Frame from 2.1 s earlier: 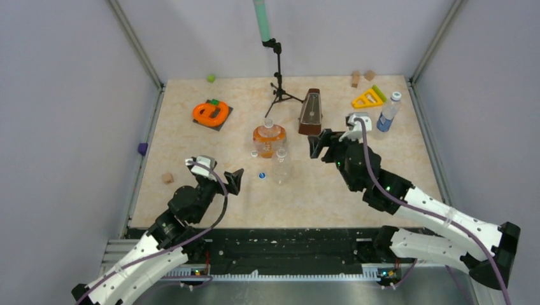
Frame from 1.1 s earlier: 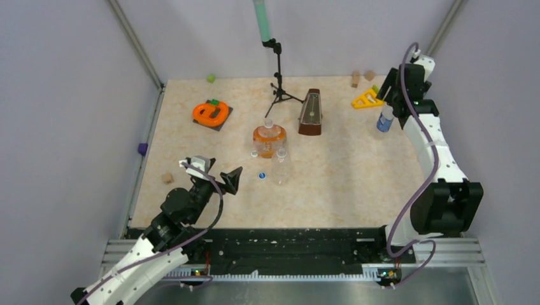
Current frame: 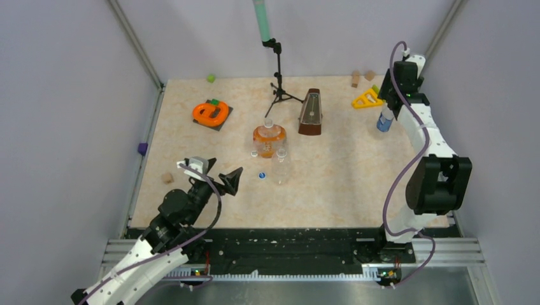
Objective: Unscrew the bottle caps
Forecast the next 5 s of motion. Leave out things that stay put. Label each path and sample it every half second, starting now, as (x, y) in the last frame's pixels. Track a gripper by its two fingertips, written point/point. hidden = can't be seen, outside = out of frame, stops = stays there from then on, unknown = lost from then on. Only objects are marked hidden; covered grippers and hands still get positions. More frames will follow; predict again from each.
clear Pepsi bottle with blue label: (388, 113) (386, 117) (381, 124) (361, 149) (335, 177) (307, 204) (285, 217) (276, 216) (286, 216) (283, 219) (278, 220)
robot's left gripper: (217, 158)/(241, 167) (216, 157)/(239, 166) (216, 157)/(240, 166) (218, 158)/(241, 166) (239, 161)/(258, 175) (265, 171)/(276, 193) (266, 174)/(275, 198) (263, 175)/(272, 199) (265, 176)/(275, 199) (264, 174)/(274, 198) (270, 182)/(277, 204)
robot's right gripper: (388, 94)/(404, 98) (392, 94)/(399, 96) (390, 102)/(398, 104) (372, 129)/(378, 131) (351, 154)/(356, 154) (323, 180)/(326, 179) (295, 194)/(297, 191) (296, 186)/(298, 183) (303, 189)/(306, 186) (301, 190)/(304, 187) (294, 191)/(297, 188)

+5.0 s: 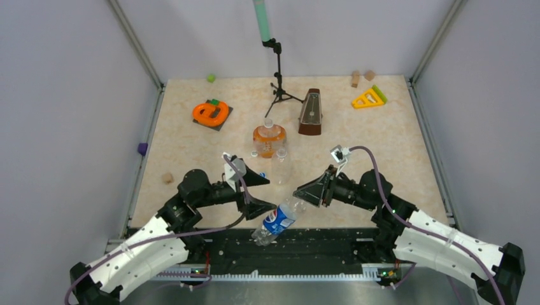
clear Pepsi bottle with blue label: (278, 220) (275, 217) (274, 215) (271, 212) (267, 205) (269, 209) (268, 205) (267, 206) (266, 207) (258, 214) (258, 211)
robot's left gripper: (271, 182)/(277, 205) (283, 202)/(284, 222) (286, 210)/(286, 216) (276, 199)/(279, 206) (271, 197)/(274, 206) (273, 196)/(275, 204) (269, 192)/(272, 201) (269, 194)/(272, 202) (269, 195)/(271, 203) (264, 204)/(266, 213) (264, 206)/(265, 214)
robot's right gripper: (294, 191)/(297, 188) (295, 188)/(297, 185) (293, 188)/(295, 184) (296, 189)/(302, 183) (296, 190)/(303, 186) (297, 195)/(302, 190) (298, 198)/(303, 194) (297, 197)/(300, 194) (296, 198)/(298, 195) (289, 206)/(291, 201) (290, 206)/(291, 199)

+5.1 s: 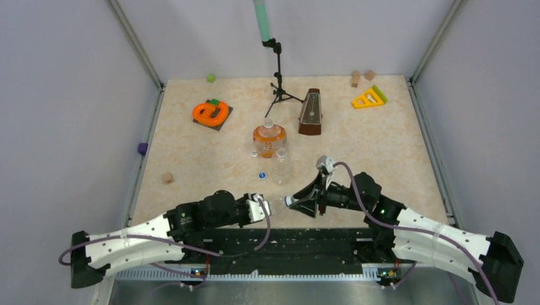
clear Pepsi bottle with blue label: (258, 211) (266, 203) (264, 201) (263, 202) (261, 204) (259, 210) (260, 215) (261, 207) stops
robot's left gripper: (264, 204)/(266, 212) (267, 194)/(269, 202) (265, 192)/(268, 200) (264, 191)/(267, 199) (263, 197)/(265, 205) (266, 208)/(268, 216) (268, 214)/(269, 222) (267, 199)/(269, 207) (265, 193)/(267, 200) (263, 188)/(266, 196) (265, 195)/(267, 203)
robot's right gripper: (290, 204)/(293, 196) (294, 196)/(302, 191) (291, 186)/(296, 184) (290, 189)/(293, 187) (287, 195)/(290, 193) (288, 203)/(289, 198) (290, 210)/(290, 202) (294, 200)/(298, 188) (290, 189)/(297, 185) (291, 188)/(293, 187) (291, 197)/(293, 193)

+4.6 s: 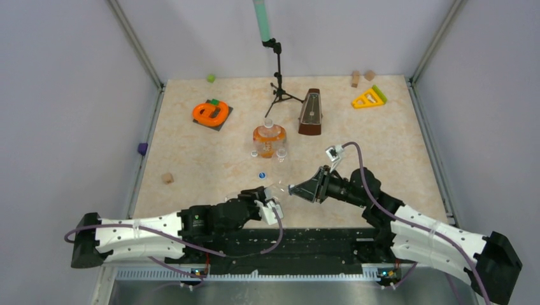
clear Pepsi bottle with blue label: (263, 201) (261, 206) (260, 211) (262, 215) (261, 207) (260, 196) (262, 196) (263, 196) (262, 198) (260, 202) (256, 209)
robot's left gripper: (264, 188)/(266, 195) (265, 197)/(268, 205) (268, 206)/(269, 214) (270, 213)/(271, 222) (271, 215)/(271, 224) (263, 187)/(267, 195) (263, 186)/(266, 193) (263, 185)/(266, 192) (262, 185)/(265, 192) (260, 193)/(263, 201) (265, 203)/(267, 211)
robot's right gripper: (291, 188)/(293, 187) (291, 198)/(292, 193) (292, 204)/(292, 197) (295, 211)/(294, 202) (295, 211)/(294, 203) (300, 195)/(306, 178) (295, 180)/(299, 179) (292, 182)/(296, 181) (290, 182)/(292, 182) (285, 190)/(288, 187) (282, 196)/(283, 189)

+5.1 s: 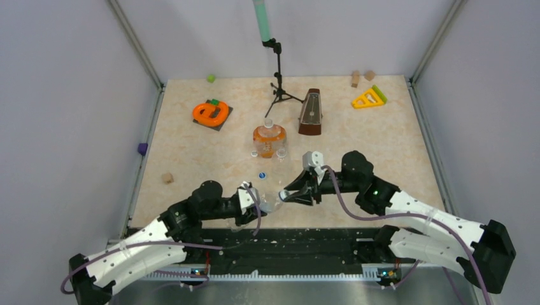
clear Pepsi bottle with blue label: (256, 210) (259, 221) (262, 223) (262, 204) (260, 191) stops
robot's left gripper: (266, 206)/(267, 214) (271, 219)/(270, 227) (274, 222)/(273, 230) (269, 203)/(270, 211) (265, 187)/(268, 195) (261, 183)/(265, 191) stops
robot's right gripper: (283, 198)/(283, 191) (289, 211)/(286, 203) (292, 216)/(289, 208) (293, 205)/(293, 192) (297, 203)/(301, 182) (302, 177)/(310, 169) (313, 168)/(319, 170) (290, 179)/(297, 180) (290, 181)/(294, 180) (291, 182)/(293, 182) (291, 192)/(295, 189)

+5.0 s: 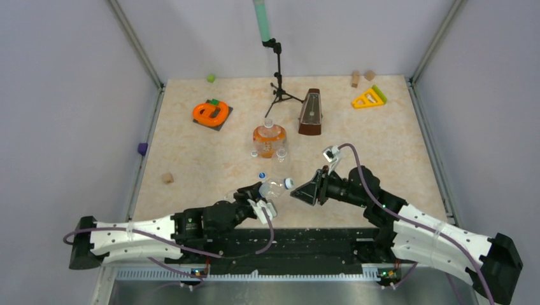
clear Pepsi bottle with blue label: (262, 195) (262, 195) (262, 198) (260, 208) (261, 212) (263, 216) (263, 208) (261, 198) stops
robot's left gripper: (262, 183)/(265, 190) (262, 184)/(266, 191) (264, 187)/(267, 194) (265, 198)/(267, 206) (268, 205)/(269, 213) (270, 211)/(271, 219) (271, 210)/(272, 218) (266, 193)/(269, 200) (265, 189)/(268, 196) stops
robot's right gripper: (291, 192)/(295, 189) (291, 189)/(295, 185) (290, 185)/(293, 184) (291, 199)/(292, 195) (291, 204)/(291, 197) (292, 210)/(291, 202) (292, 210)/(291, 200) (294, 202)/(299, 184) (300, 184)/(308, 178) (294, 186)/(301, 183) (291, 189)/(296, 187)

